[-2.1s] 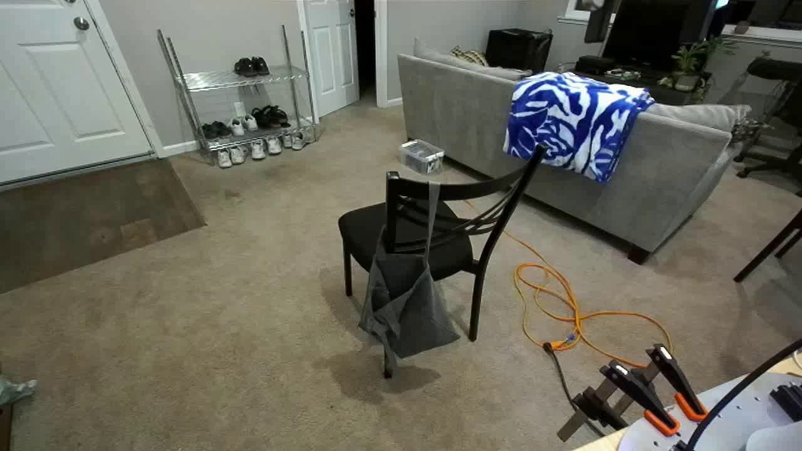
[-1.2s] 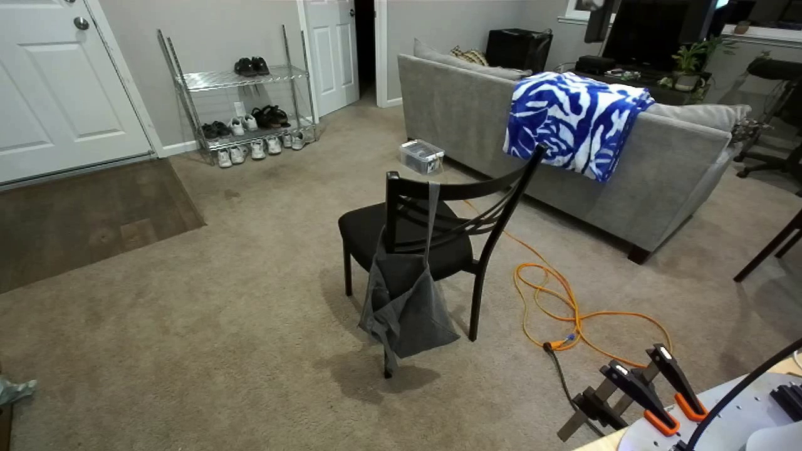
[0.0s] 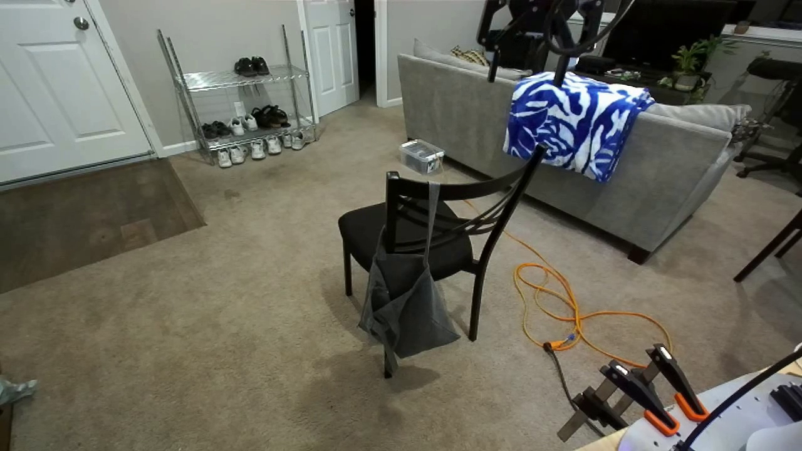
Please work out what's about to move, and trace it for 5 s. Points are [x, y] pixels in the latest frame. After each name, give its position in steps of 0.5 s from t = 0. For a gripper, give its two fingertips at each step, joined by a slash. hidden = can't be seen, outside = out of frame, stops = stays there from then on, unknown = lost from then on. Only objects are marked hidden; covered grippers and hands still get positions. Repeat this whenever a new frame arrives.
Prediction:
gripper: [554, 86]/[494, 82] [514, 104]/[459, 103] [499, 149]/[450, 153] [499, 155]/[450, 161] [496, 160]/[449, 164] [496, 184]/[452, 191] [471, 171]/[430, 174] [460, 168]/[420, 161] [457, 168]/[422, 155] [440, 167]/[415, 150] [436, 172]/[411, 158]

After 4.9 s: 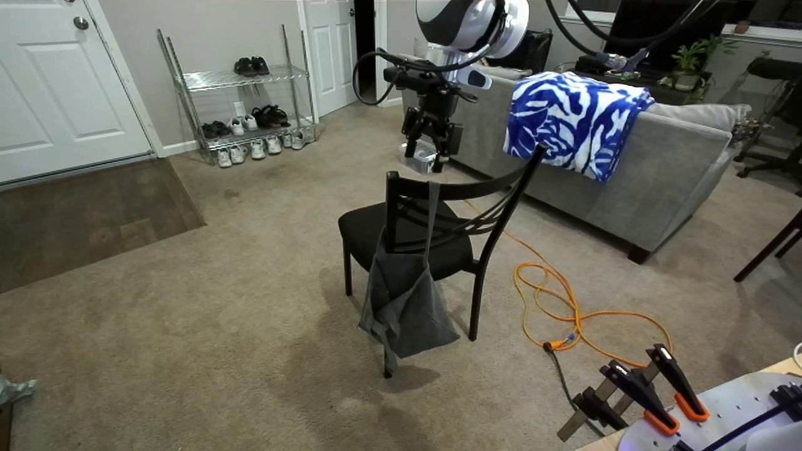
gripper: [436, 172]/[411, 158] [436, 172]/[411, 158] [434, 179]/[409, 165] [422, 183]/[405, 163] [431, 190]/[415, 169] [447, 197]/[432, 174] [451, 199]/[436, 176] [441, 202]/[428, 177] [445, 210]/[432, 185] [442, 202]/[429, 175] [445, 202]/[432, 174]

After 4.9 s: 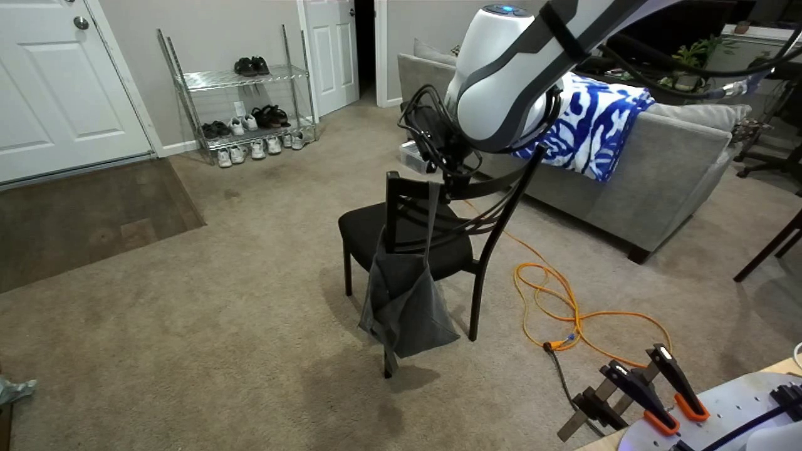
gripper: [444, 202]/[431, 174] [443, 200]/[433, 179] [445, 199]/[432, 173] [441, 197]/[427, 167] [422, 197]/[405, 161] [407, 222]/[385, 184] [408, 243]/[385, 207] [410, 260]/[387, 228] [424, 257]/[396, 230] [428, 263]/[397, 239] [430, 266]/[397, 245]

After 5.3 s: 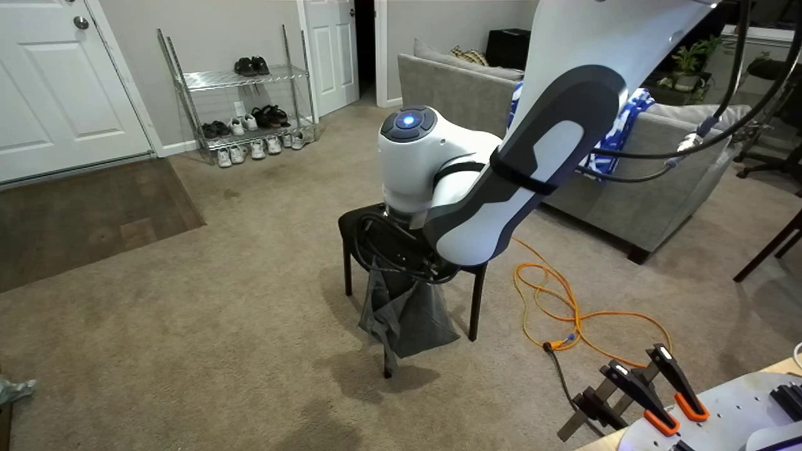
gripper: [430, 266]/[398, 245] [412, 291]/[379, 272] [395, 325]/[363, 310] [399, 339]/[369, 327] [402, 346]/[374, 336] [407, 340]/[378, 332] [425, 335]/[398, 327] [439, 330]/[413, 322] [432, 324]/[406, 316] [432, 298]/[405, 293] [441, 270]/[415, 266]

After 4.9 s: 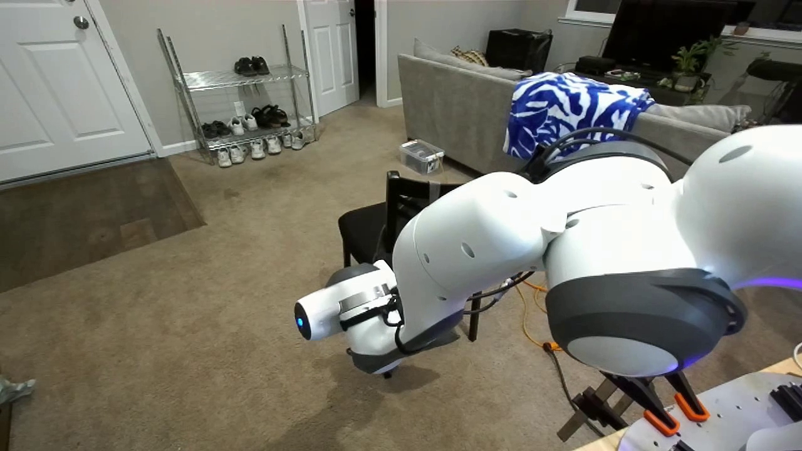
gripper: [438, 277]/[411, 273] [449, 262]/[423, 257] [461, 259]/[436, 254] [457, 267]/[432, 261] [444, 270]/[417, 264] [447, 259]/[421, 252] [457, 252]/[432, 242] [465, 240]/[438, 225] [467, 225]/[439, 206] [467, 220]/[439, 199] [494, 234]/[468, 213]

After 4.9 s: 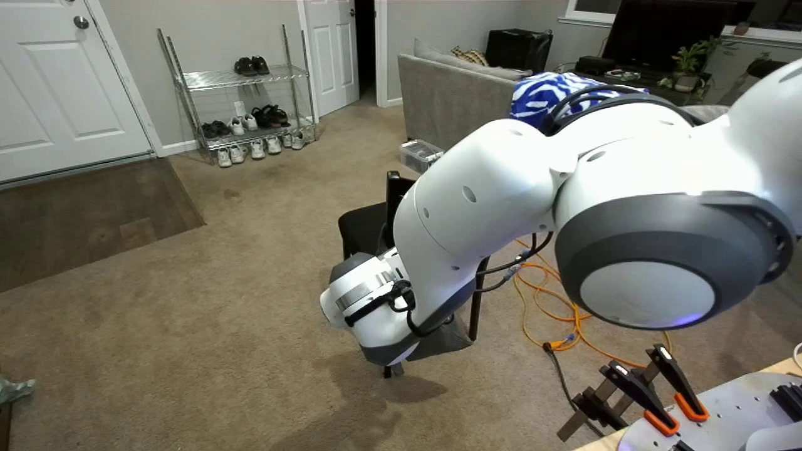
gray fabric tote bag: [419, 306] [426, 303] [433, 302] [435, 308] [434, 313] [427, 313] [429, 316] [451, 325] hidden [485, 350] [501, 346]
gripper: [489, 231]/[463, 210] [498, 237]/[474, 216] [501, 223]/[477, 198] [500, 198]/[470, 169] [486, 167]/[450, 133] [479, 147]/[441, 111] [481, 159]/[446, 123] [504, 184]/[471, 153] [543, 193]/[507, 163] [571, 204]/[532, 172] [592, 202]/[553, 169]

